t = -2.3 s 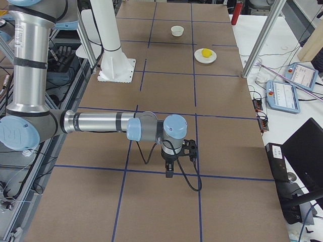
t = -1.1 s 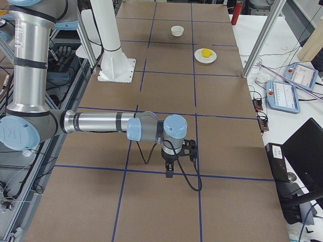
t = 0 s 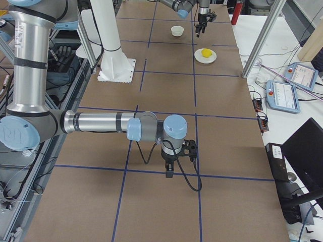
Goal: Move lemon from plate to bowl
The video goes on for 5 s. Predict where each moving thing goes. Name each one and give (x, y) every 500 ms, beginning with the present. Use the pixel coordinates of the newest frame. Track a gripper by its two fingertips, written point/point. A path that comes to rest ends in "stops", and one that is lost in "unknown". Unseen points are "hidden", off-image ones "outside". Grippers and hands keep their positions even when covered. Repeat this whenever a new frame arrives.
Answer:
yellow lemon: (206, 53) (206, 53) (207, 53) (207, 53) (207, 53) (207, 53) (201, 47) (190, 37) (179, 28) stops
robot's left gripper: (202, 35)/(197, 39) (211, 44)/(206, 49) (208, 49)/(203, 53) (208, 51)/(203, 56) (207, 53)/(203, 57) (207, 54)/(204, 57) (205, 49)/(202, 53) (193, 37)/(190, 41) (179, 28)/(176, 31) stops

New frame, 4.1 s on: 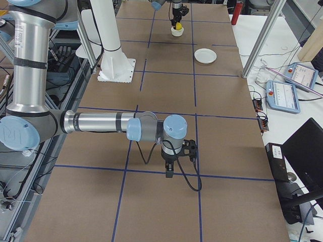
robot's left gripper: (178, 27)/(175, 31) (177, 27)/(174, 31) (177, 28)/(174, 32) (177, 29)/(174, 32) (178, 27)/(173, 32) (179, 19)/(174, 23) (179, 1)/(176, 6) outside outside stops

